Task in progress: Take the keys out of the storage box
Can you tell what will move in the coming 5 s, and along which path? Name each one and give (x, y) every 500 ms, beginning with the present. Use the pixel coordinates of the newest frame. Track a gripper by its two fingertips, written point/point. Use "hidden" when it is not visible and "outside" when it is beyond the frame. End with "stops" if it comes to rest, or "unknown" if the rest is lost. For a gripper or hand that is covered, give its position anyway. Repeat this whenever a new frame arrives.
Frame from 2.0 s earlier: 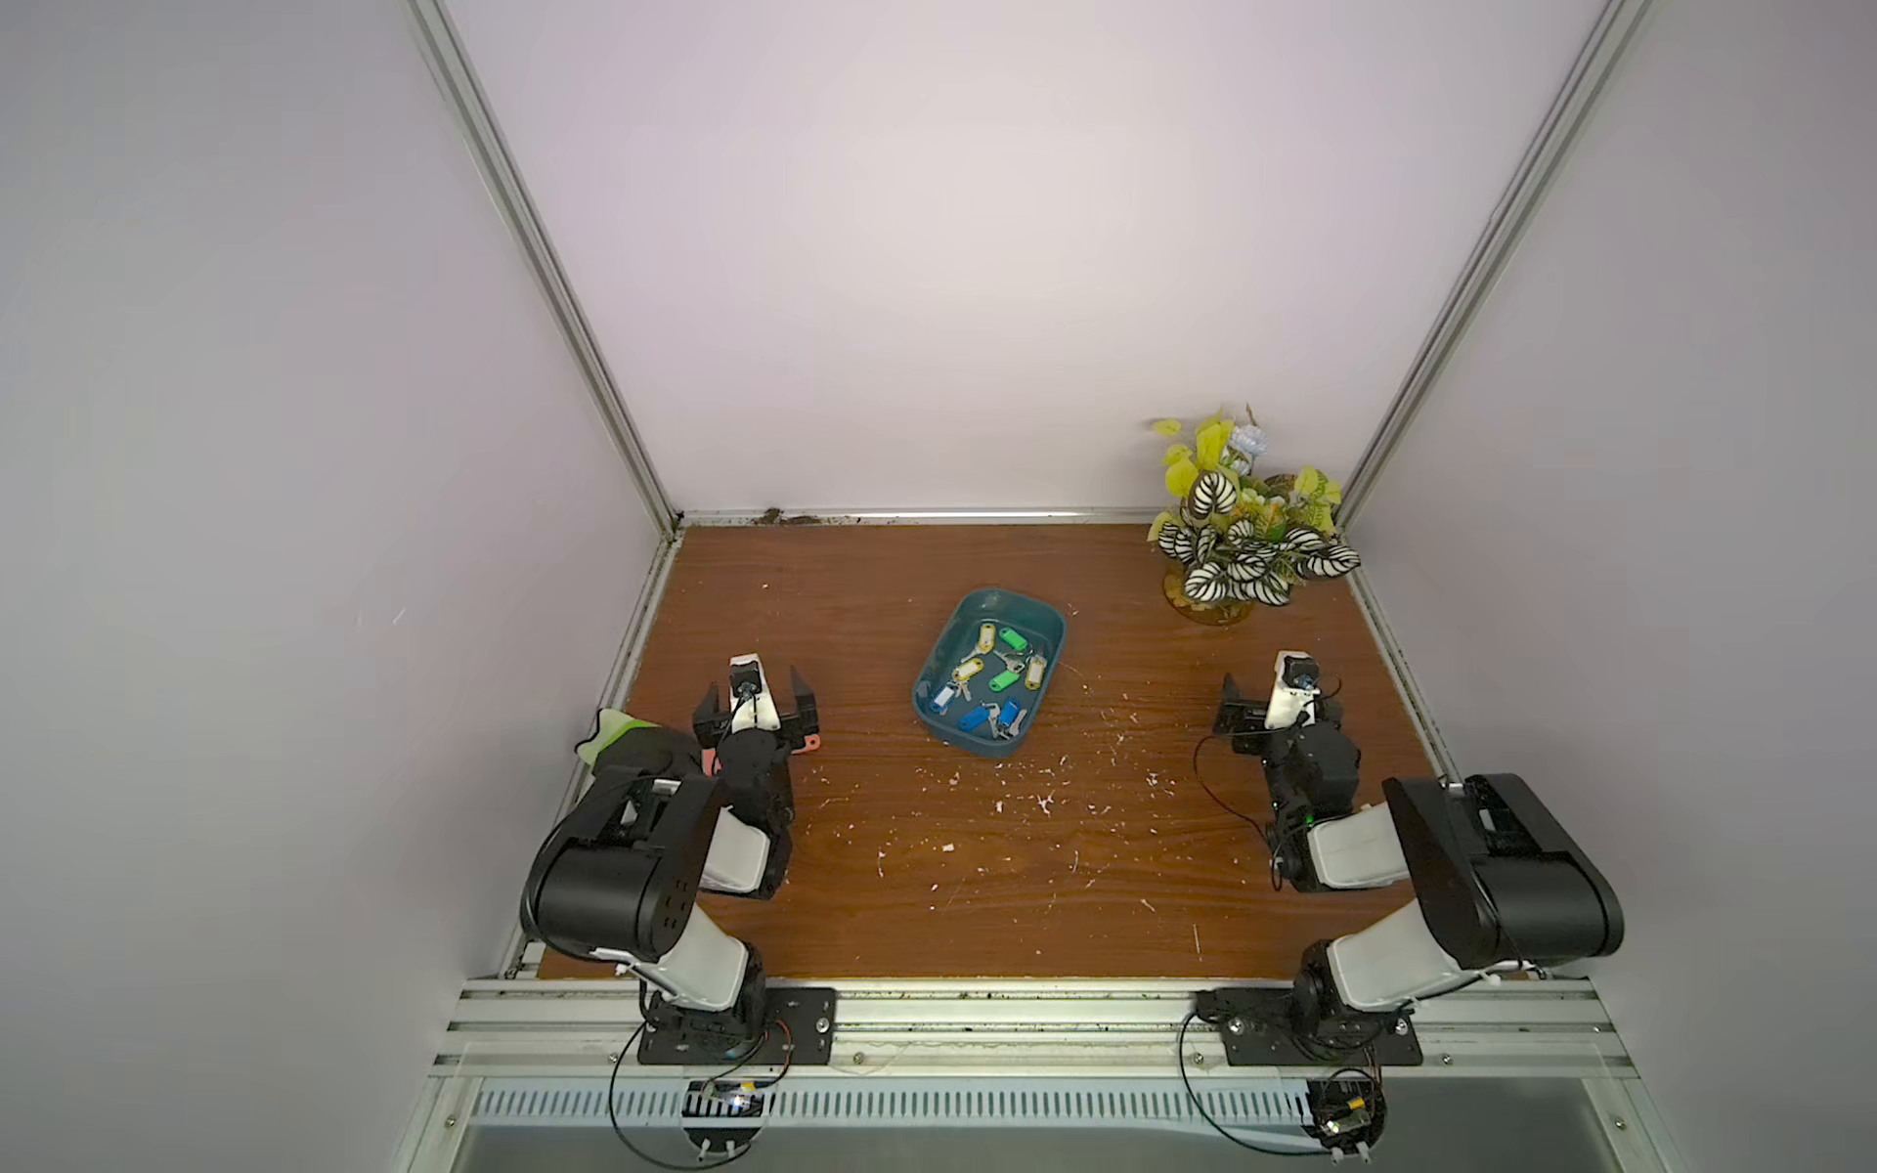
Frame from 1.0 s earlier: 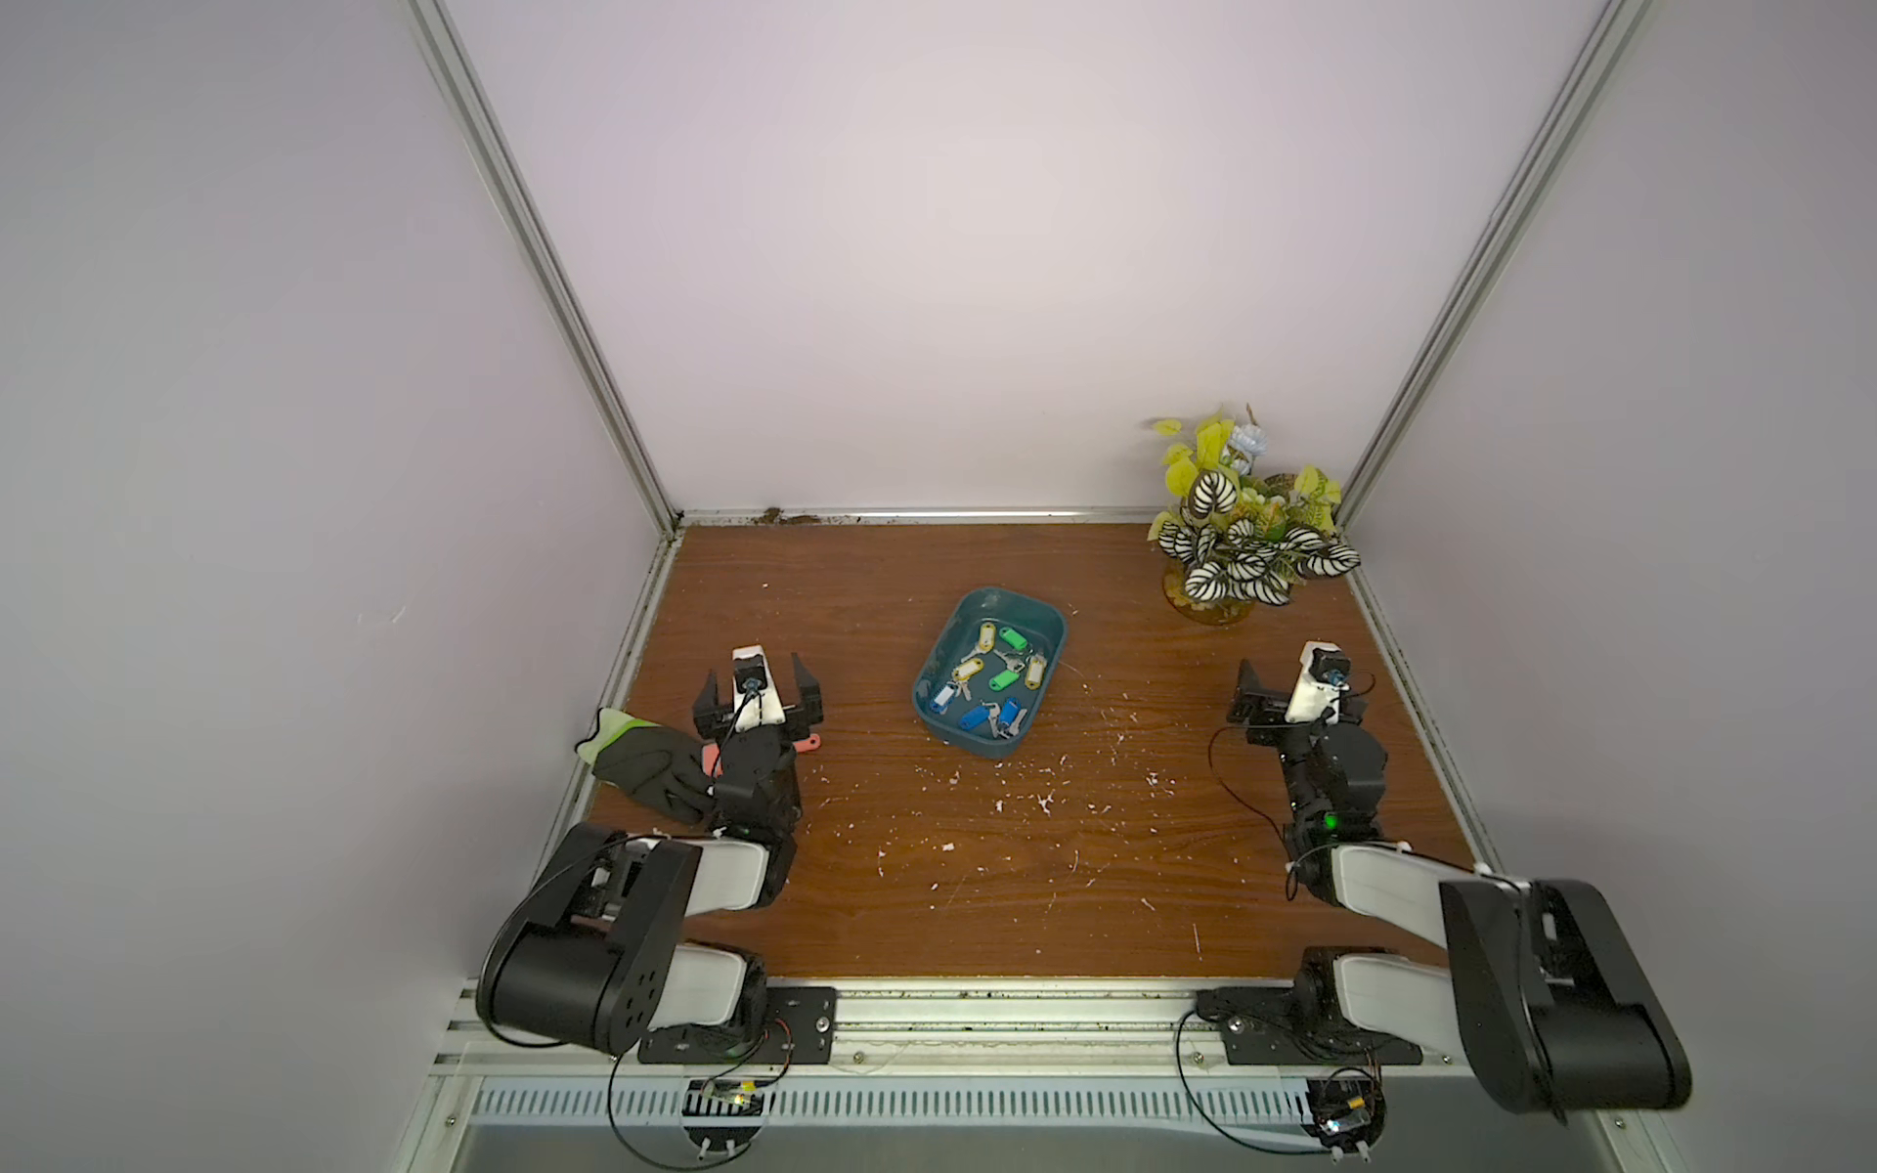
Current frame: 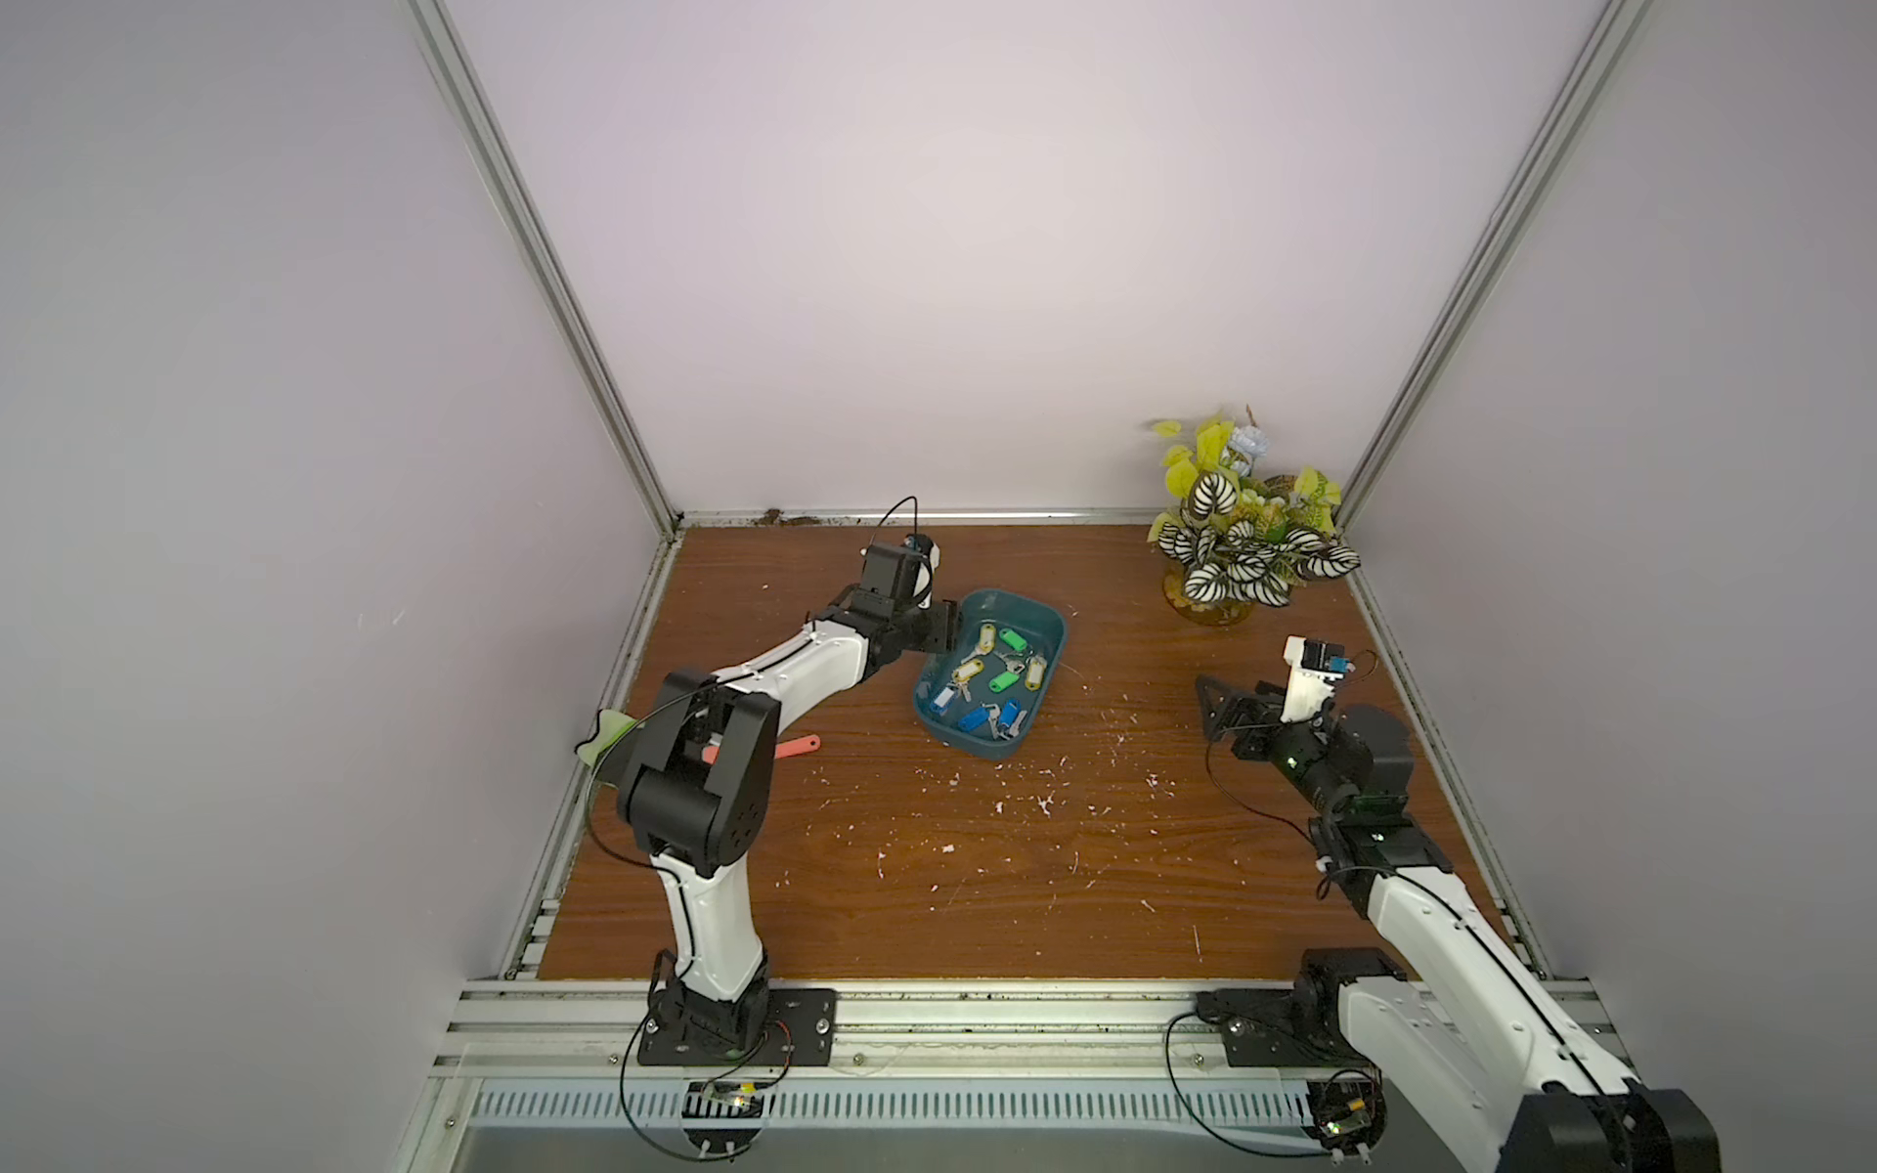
teal storage box: (988, 672) (988, 671) (979, 676) (956, 703) (938, 735) stops
key with yellow tag: (965, 674) (964, 674) (956, 679) (933, 709) (912, 743) (909, 748) (909, 748) (909, 748) hidden hidden hidden
key with yellow tag: (982, 639) (982, 639) (972, 644) (945, 671) (921, 702) (918, 707) hidden hidden hidden hidden hidden
key with green tag: (1012, 639) (1010, 639) (1000, 642) (977, 666) (951, 691) (947, 695) hidden hidden hidden hidden hidden
key with green tag: (1006, 672) (1004, 671) (995, 676) (974, 703) (953, 732) stops
robot's left gripper: (921, 616)/(959, 618) (941, 619)/(956, 621) (943, 624)/(949, 624) (916, 659)/(919, 660) (885, 703)/(889, 703) (865, 689)/(890, 688) (893, 715)/(939, 704) (908, 746)/(946, 736) (900, 749)/(923, 741) (898, 749)/(911, 745) (905, 742)/(905, 742)

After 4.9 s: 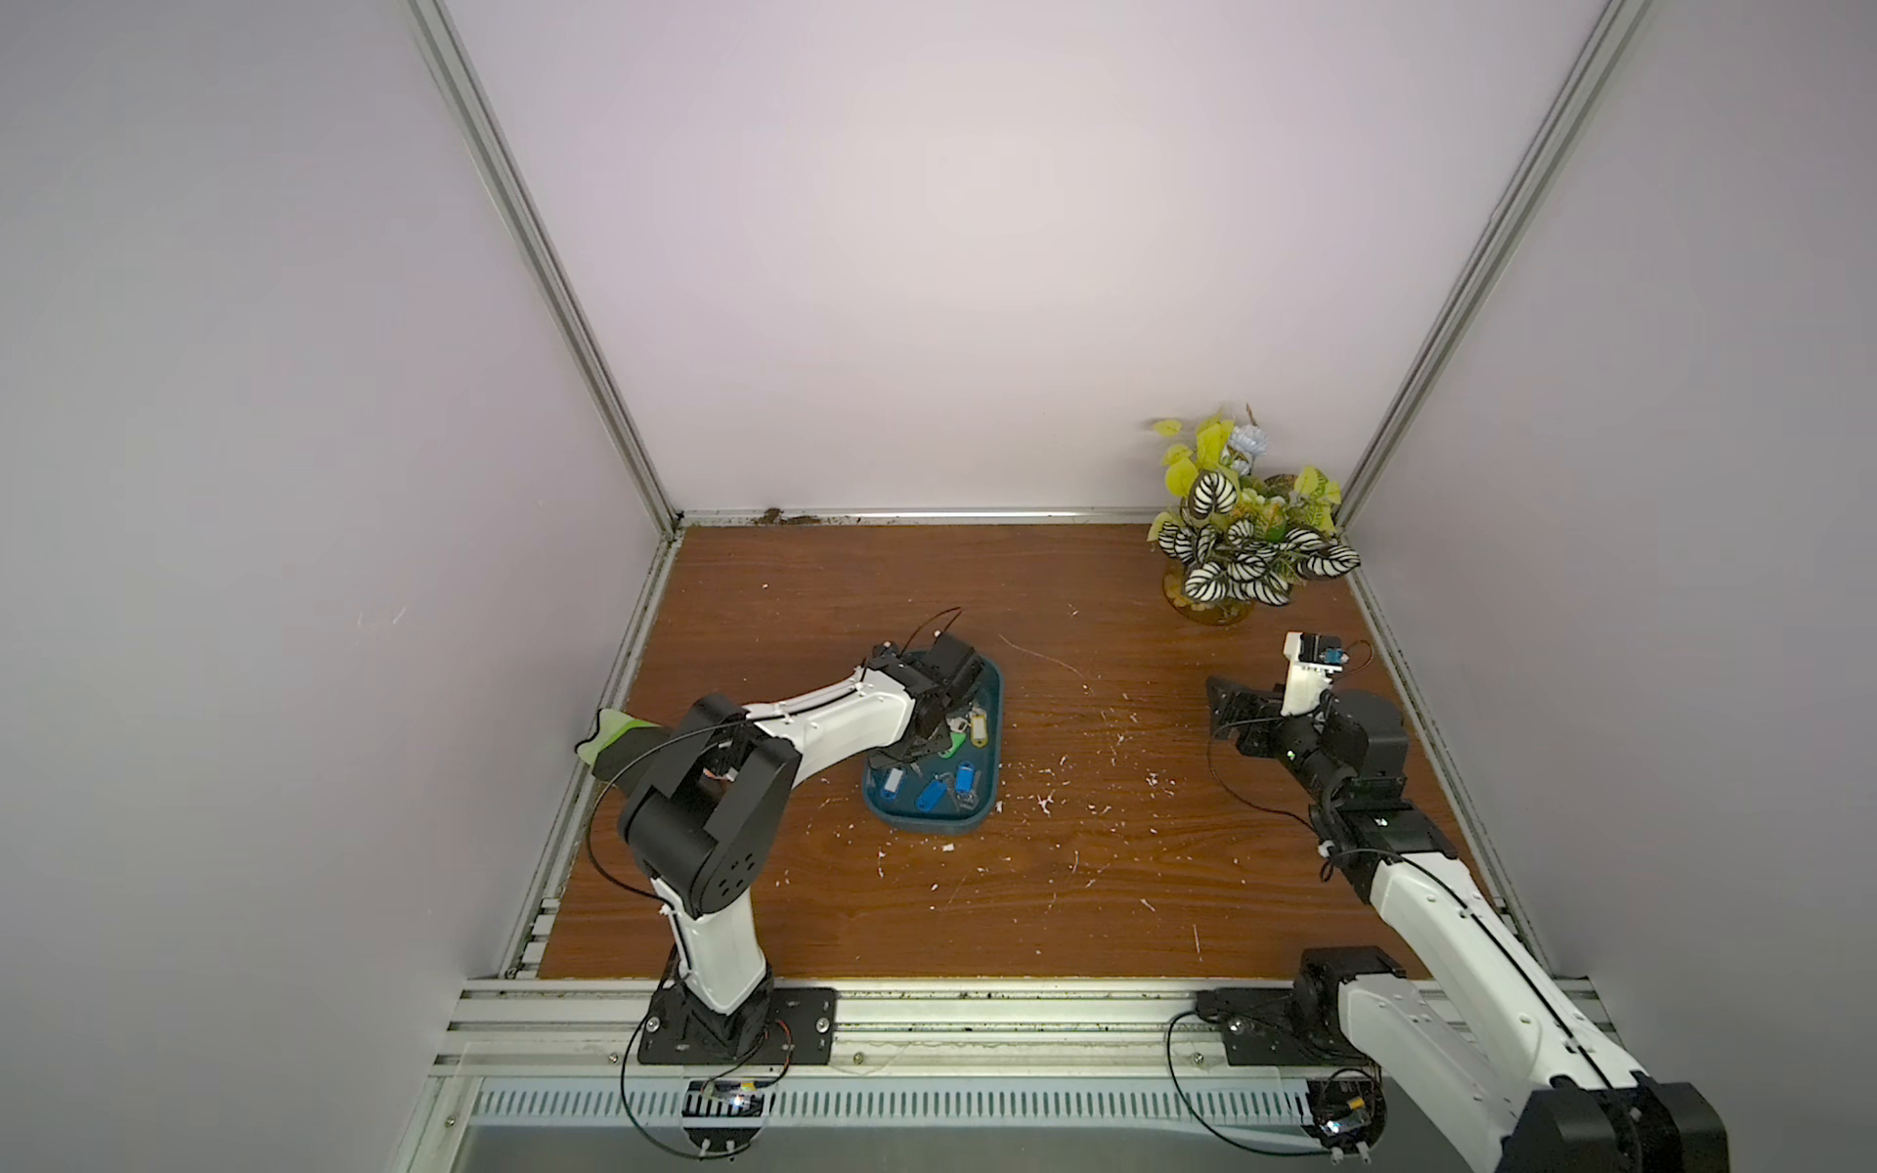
robot's left gripper: (904, 745)/(904, 745) (904, 699)/(904, 699) (950, 620)/(950, 620) (1023, 613)/(1023, 613) (1042, 630)/(1043, 630) (1038, 622)/(1055, 625) (972, 590)/(1038, 604) (904, 644)/(971, 666) (916, 682)/(951, 697) (919, 703)/(941, 714) (921, 709)/(933, 715)

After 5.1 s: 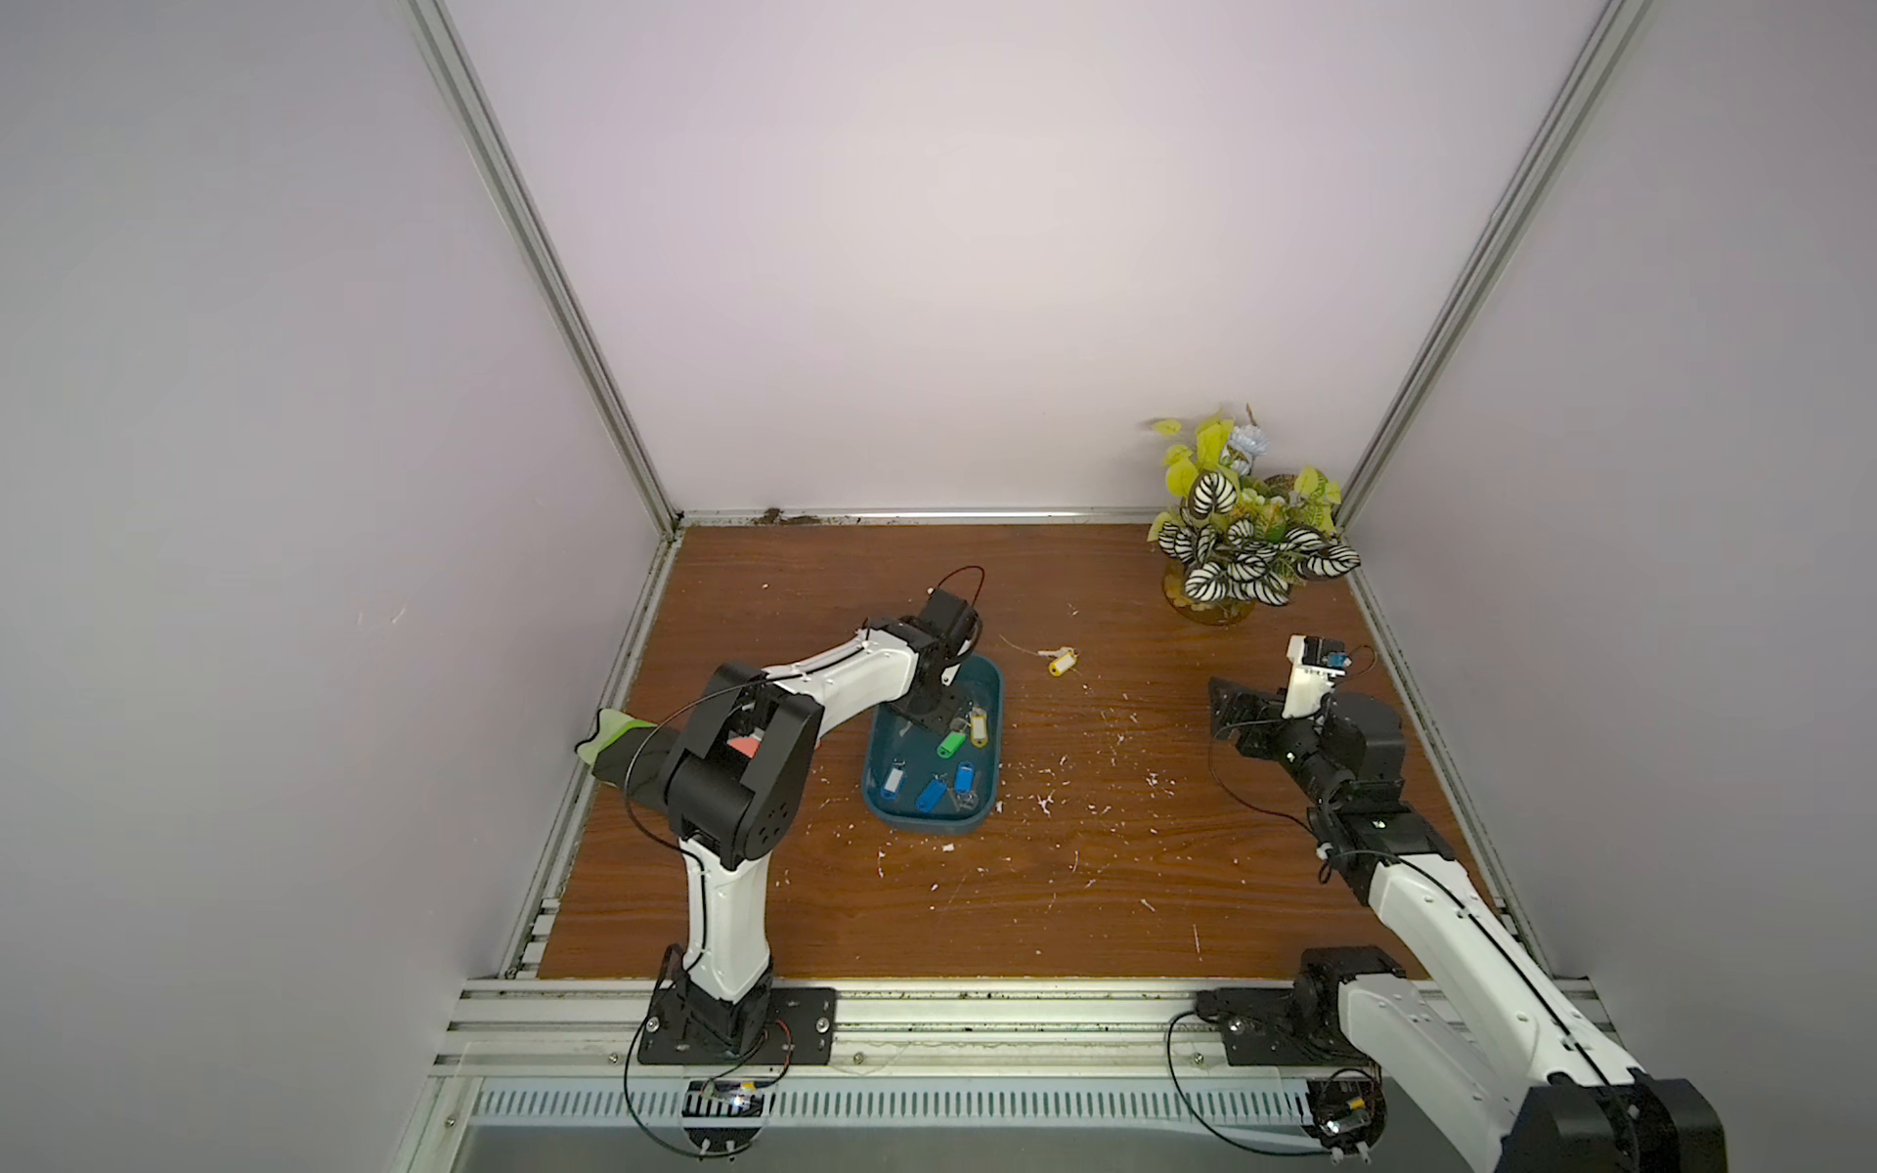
robot's left gripper: (922, 708)/(932, 713) (926, 706)/(926, 706) (941, 645)/(941, 645) (1029, 653)/(1029, 653) (1038, 705)/(1038, 705) (1057, 706)/(1057, 706) (1068, 705)/(1071, 707) (1057, 680)/(1083, 694) (960, 640)/(1017, 660) (829, 706)/(896, 693) (866, 771)/(918, 754)
robot's right gripper: (1212, 680)/(1276, 689) (1212, 682)/(1275, 691) (1212, 682)/(1275, 692) (1213, 683)/(1276, 693) (1213, 684)/(1276, 693) (1212, 684)/(1276, 694) (1212, 684)/(1276, 694) (1210, 672)/(1273, 680) (1136, 651)/(1184, 646) (1017, 654)/(1051, 640) (936, 669)/(965, 649)

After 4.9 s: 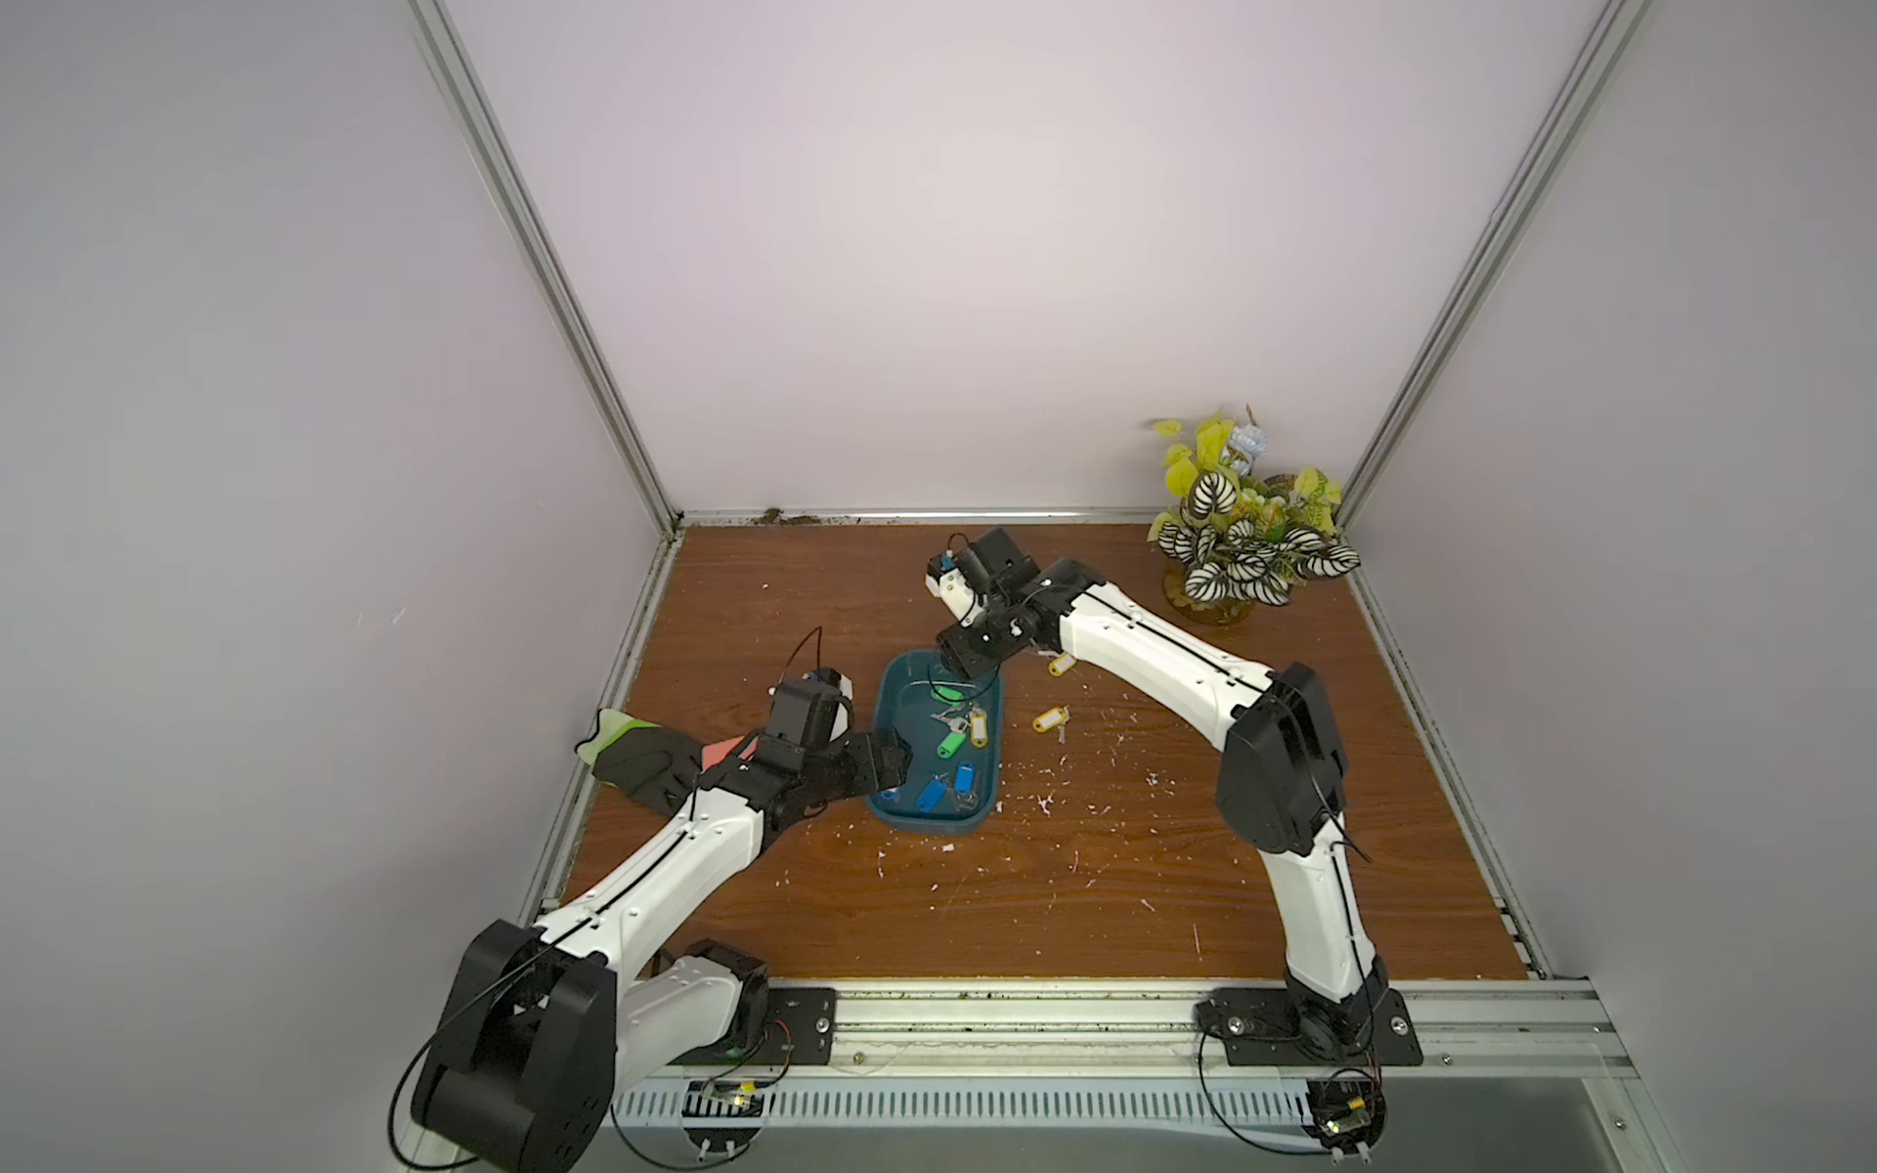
key with green tag: (947, 695) hidden hidden hidden hidden hidden hidden hidden (1059, 809) (1054, 799) (1050, 791)
robot's left gripper: (854, 768)/(910, 750) (890, 780)/(930, 765) (889, 782)/(930, 767) (887, 782)/(928, 767) (886, 784)/(928, 768) (883, 784)/(927, 767) (859, 758)/(915, 739) (831, 736)/(892, 714) stops
robot's right gripper: (946, 660)/(977, 641) (936, 691)/(960, 673) (953, 697)/(974, 681) (955, 705)/(974, 690) (954, 706)/(968, 695) (958, 697)/(958, 697) (966, 680)/(966, 680) (1045, 745)/(1045, 745) (1061, 797)/(1061, 797) (1072, 782)/(1072, 782) (1073, 781)/(1073, 781)

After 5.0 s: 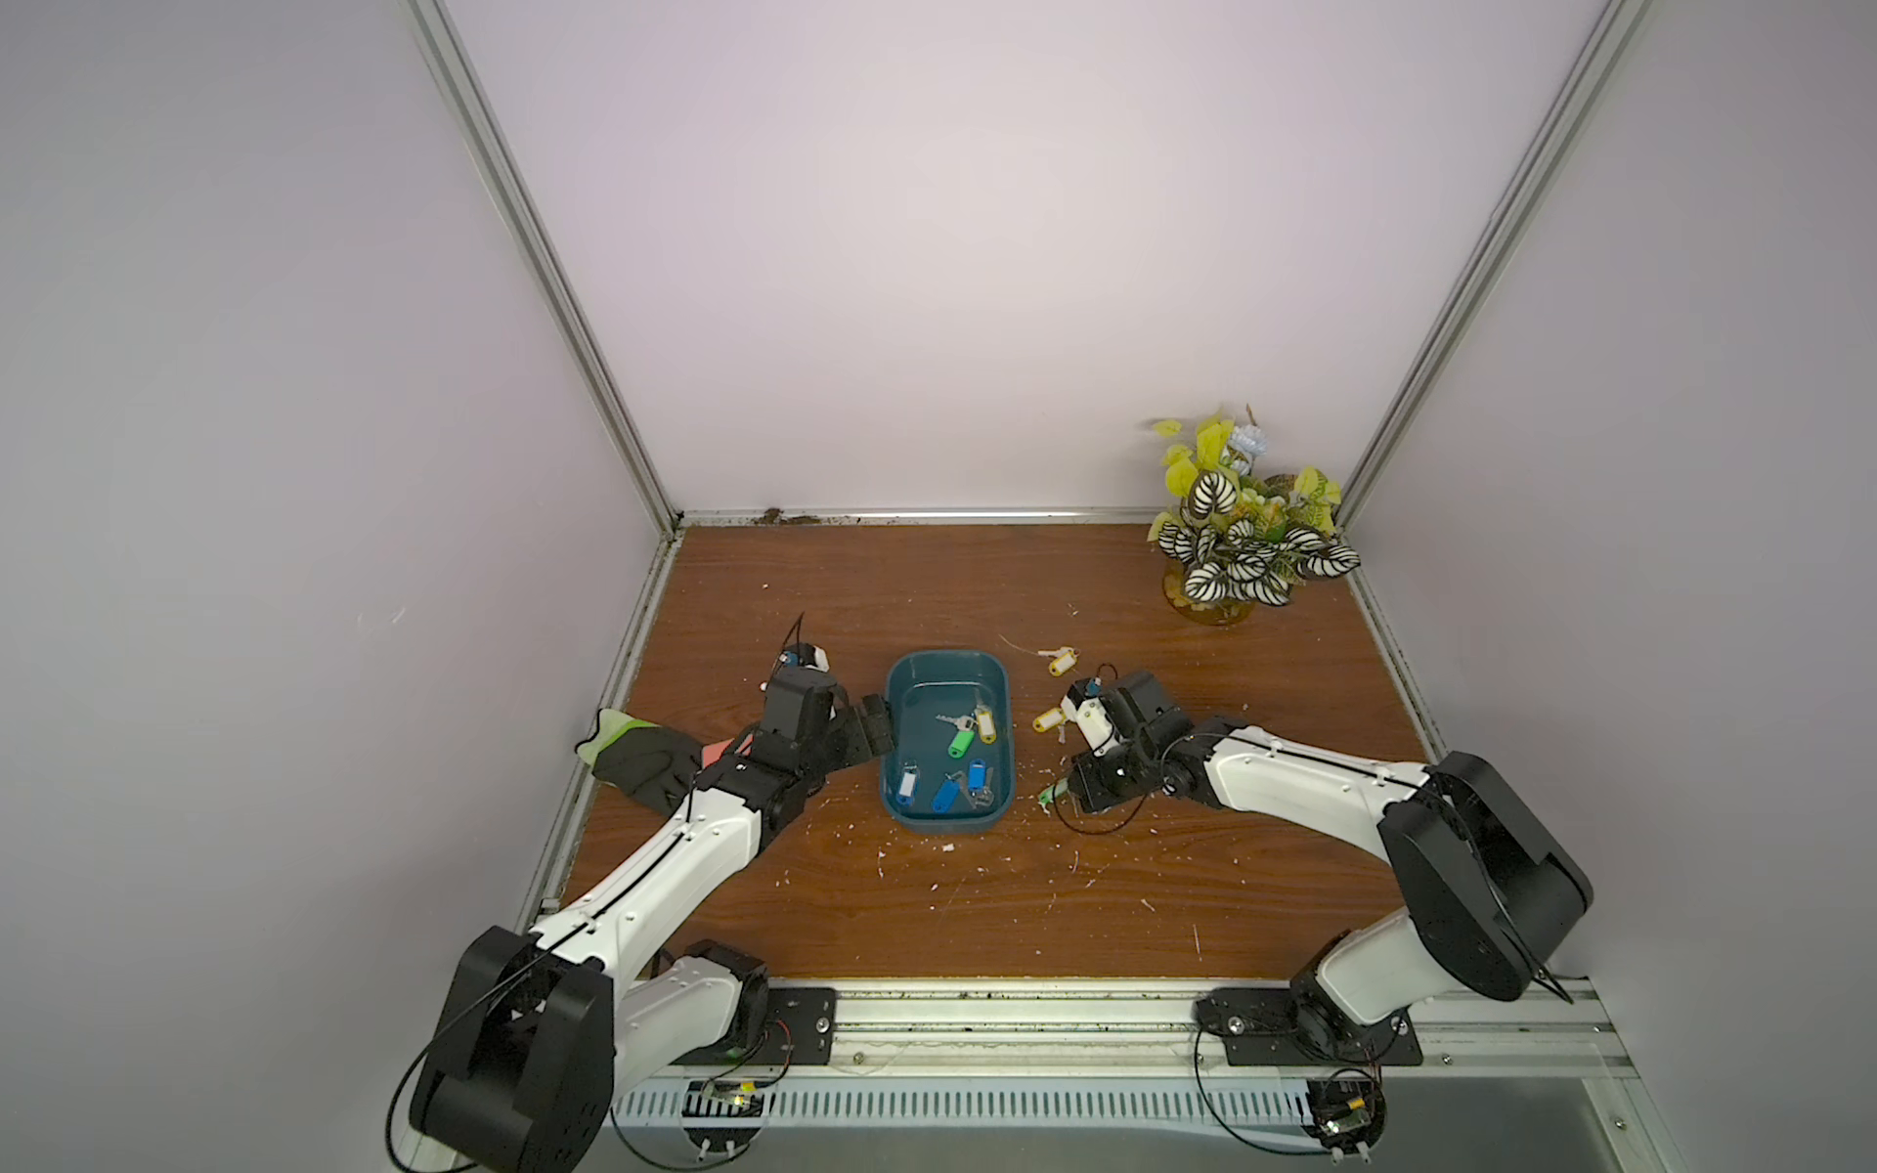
robot's left gripper: (828, 730)/(890, 708) (829, 730)/(891, 709) (833, 729)/(894, 708) (845, 754)/(903, 732) (845, 765)/(903, 742) stops
robot's right gripper: (1072, 781)/(1072, 781) (1067, 777)/(1087, 772) (1033, 705)/(1058, 696) (955, 693)/(977, 678) (943, 714)/(965, 697) (955, 728)/(976, 710) (951, 738)/(974, 719) (951, 738)/(966, 726) (961, 727)/(969, 720) stops

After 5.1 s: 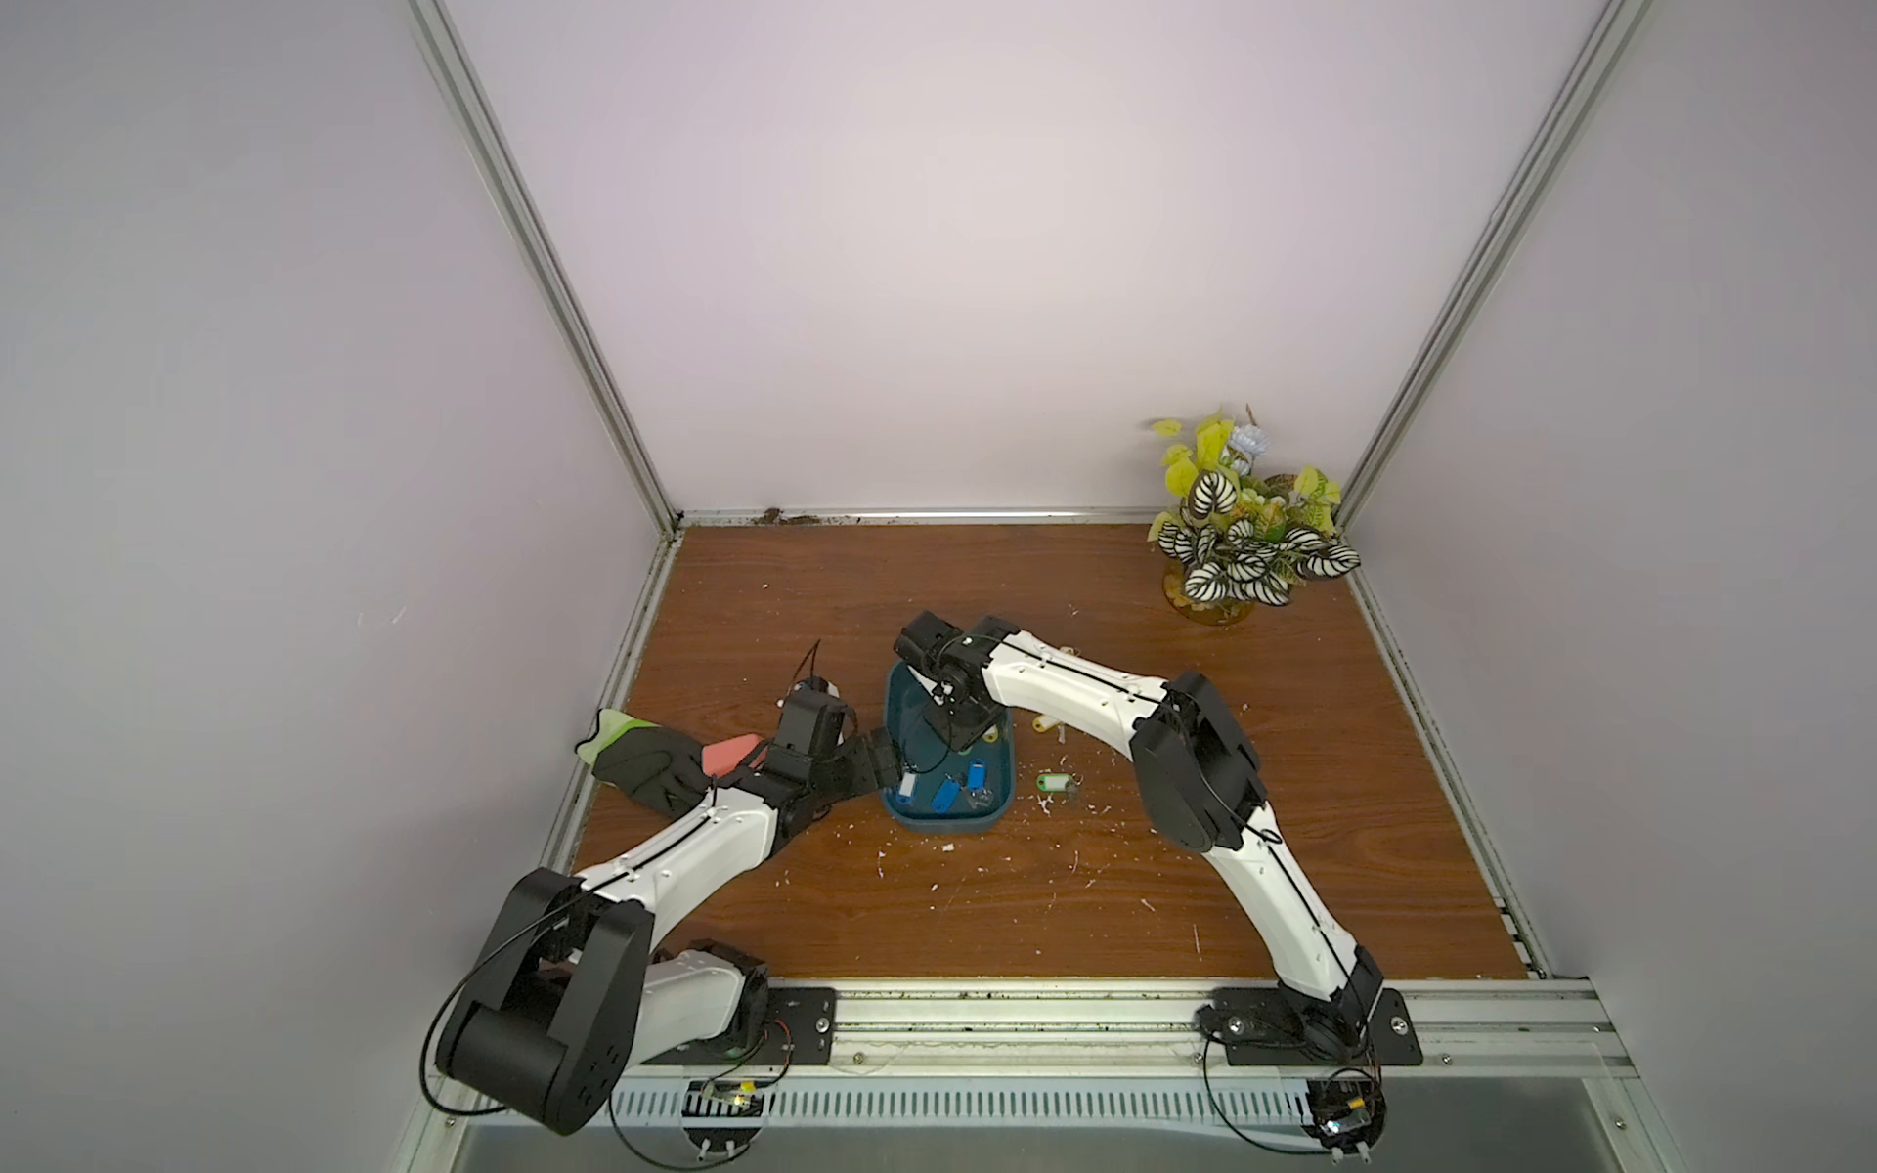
key with green tag: hidden hidden hidden (1085, 847) (1097, 889) (1076, 880) stops
robot's left gripper: (838, 772)/(898, 749) (835, 772)/(895, 749) (828, 749)/(890, 727) (827, 716)/(889, 695) (830, 705)/(893, 686) (830, 702)/(893, 683) (831, 699)/(895, 683) (846, 691)/(904, 681) (909, 671)/(954, 670) (951, 703)/(980, 704) (967, 717)/(989, 717)
robot's right gripper: (966, 726)/(973, 720) (967, 717)/(967, 717) (981, 701)/(981, 701) (1075, 818)/(1075, 818) (1085, 865)/(1085, 865) (1058, 853)/(1058, 853) (1047, 849)/(1068, 836) (1059, 772)/(1094, 755) (1100, 712)/(1161, 693) (1113, 701)/(1172, 687) (1114, 700)/(1173, 687)

